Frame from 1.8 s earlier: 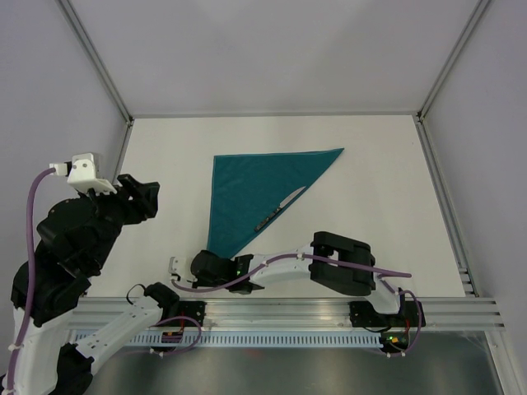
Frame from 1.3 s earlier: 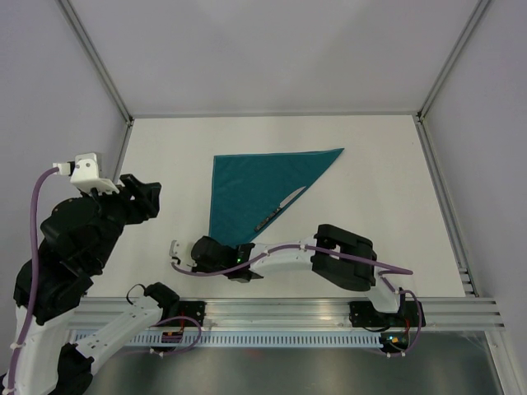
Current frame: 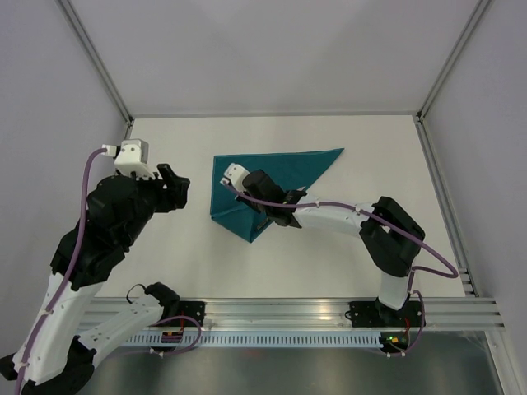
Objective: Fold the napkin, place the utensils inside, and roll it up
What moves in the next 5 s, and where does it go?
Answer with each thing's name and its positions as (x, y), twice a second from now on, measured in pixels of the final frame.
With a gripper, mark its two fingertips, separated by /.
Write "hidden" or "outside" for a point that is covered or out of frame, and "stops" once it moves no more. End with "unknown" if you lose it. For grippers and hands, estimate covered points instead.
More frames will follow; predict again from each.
robot's left gripper: (167, 180)/(189, 179) (177, 181)/(198, 181) (185, 182)/(206, 182) (192, 181)/(213, 182) (200, 184)/(219, 185) (205, 188)/(225, 189) (211, 190)/(230, 191) (217, 193)/(235, 194) stops
robot's right gripper: (253, 194)/(253, 194) (269, 185)/(269, 185) (281, 180)/(281, 180) (292, 184)/(292, 184) (294, 183)/(294, 183) (292, 189)/(302, 180) (310, 154)/(324, 148) (333, 157)/(347, 159) (339, 149)/(350, 153) (338, 148)/(347, 152) (338, 150)/(342, 152)

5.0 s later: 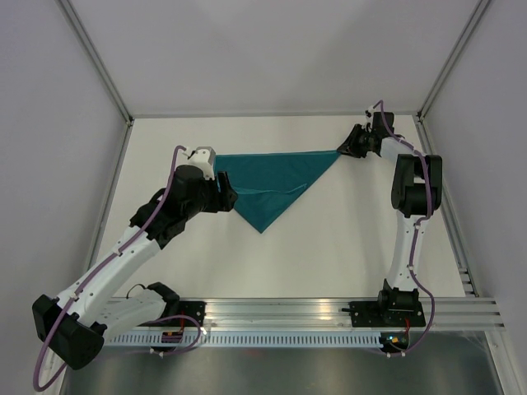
teal cloth napkin: (267, 182) (267, 182) (265, 182) (261, 186) (259, 187) (257, 188) stops
robot's right gripper: (338, 150)/(341, 152) (338, 151)/(338, 151) (318, 136)/(318, 136) (280, 174)/(280, 174) (271, 180)/(271, 180) (268, 190)/(268, 190) (262, 200)/(262, 200) (258, 215)/(259, 213) (254, 223)/(259, 215) (254, 229)/(259, 222) (248, 219)/(254, 211)

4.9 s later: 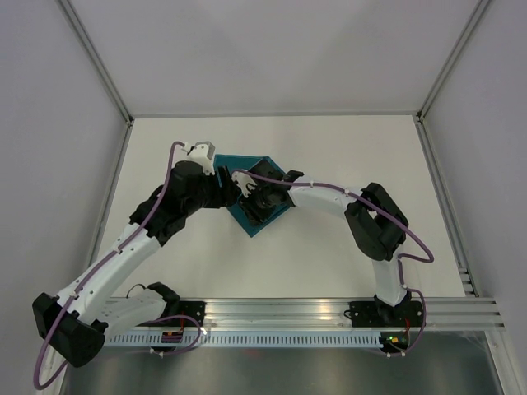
robot's left gripper: (223, 190)/(240, 190) (230, 183)/(250, 184) (275, 204)/(290, 216) (277, 206)/(289, 218) (273, 208)/(282, 217) (274, 209)/(279, 213) (277, 207)/(279, 209) (282, 209)/(282, 209) (282, 208)/(283, 209) (270, 206)/(277, 211) (264, 200)/(273, 205)
robot's right gripper: (250, 223)/(256, 216) (281, 163)/(289, 159) (324, 152)/(332, 151) (331, 154)/(339, 153) (331, 155)/(339, 154) (331, 156)/(338, 155) (332, 157)/(338, 156) (334, 157)/(340, 155) (335, 161)/(342, 159) (314, 165)/(321, 161) (289, 175)/(299, 169)

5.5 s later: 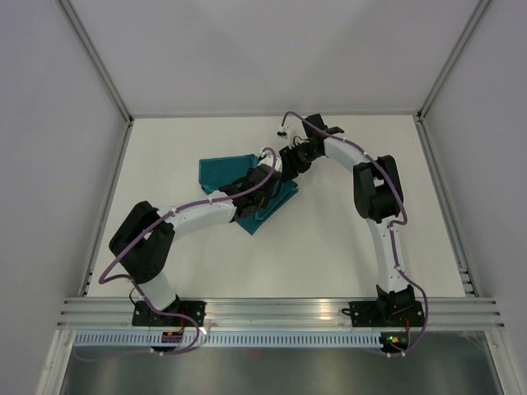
teal cloth napkin: (248, 189) (249, 189) (263, 189) (263, 189) (263, 189) (263, 189) (263, 189) (263, 188) (264, 190) (266, 193) (266, 195)
robot's left gripper: (252, 191)/(263, 195) (251, 194)/(262, 198) (255, 204)/(267, 210) (270, 211)/(281, 221) (272, 216)/(280, 229) (273, 214)/(278, 221) (273, 217)/(273, 217) (275, 216)/(275, 216) (276, 217)/(276, 217) (277, 221)/(277, 221) (277, 223)/(277, 223)
robot's right gripper: (282, 181)/(288, 176) (293, 184)/(294, 184) (304, 201)/(305, 200) (314, 190)/(322, 187) (328, 187)/(336, 185) (331, 185)/(339, 182) (332, 180)/(340, 178) (333, 183)/(340, 180) (330, 193)/(336, 187) (306, 221)/(310, 208) (290, 235)/(293, 222)

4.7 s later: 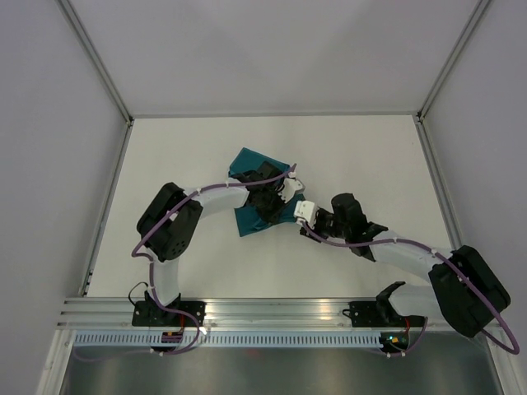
teal cloth napkin: (266, 194) (267, 197) (268, 199) (267, 200) stops
robot's left gripper: (277, 223)/(277, 223) (278, 224)/(278, 224) (278, 228)/(278, 228) (277, 229)/(277, 229) (277, 231)/(277, 231) (276, 220)/(281, 226) (261, 194)/(271, 201) (232, 177)/(245, 180) (239, 191)/(252, 197) (229, 191)/(245, 197) (263, 213)/(276, 227)
robot's right gripper: (299, 229)/(303, 216) (285, 237)/(286, 224) (284, 236)/(284, 224) (279, 231)/(278, 219) (278, 228)/(278, 228) (279, 234)/(279, 234) (276, 239)/(276, 239) (279, 229)/(279, 229) stops

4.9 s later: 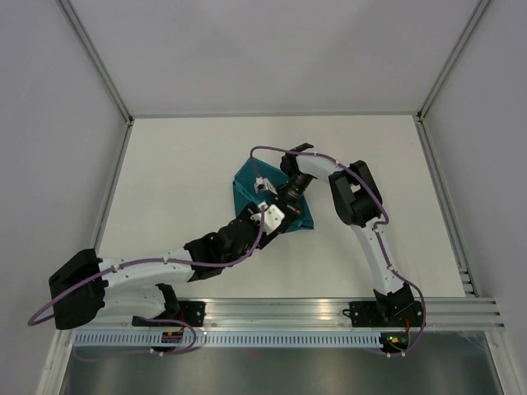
robot's left gripper: (259, 210)/(273, 224) (277, 222)/(285, 239) (278, 217)/(285, 234) (275, 219)/(282, 235) (280, 224)/(282, 229) (283, 226)/(283, 226) (284, 231)/(284, 231) (282, 236)/(282, 236) (285, 238)/(285, 238) stops
robot's right gripper: (281, 231)/(281, 231) (281, 230)/(281, 230) (282, 230)/(282, 230) (282, 229)/(282, 229) (283, 228)/(283, 228) (286, 225)/(285, 222) (299, 196)/(300, 191) (315, 204)/(316, 198) (307, 229)/(308, 216) (290, 241)/(289, 225) (286, 247)/(283, 233)

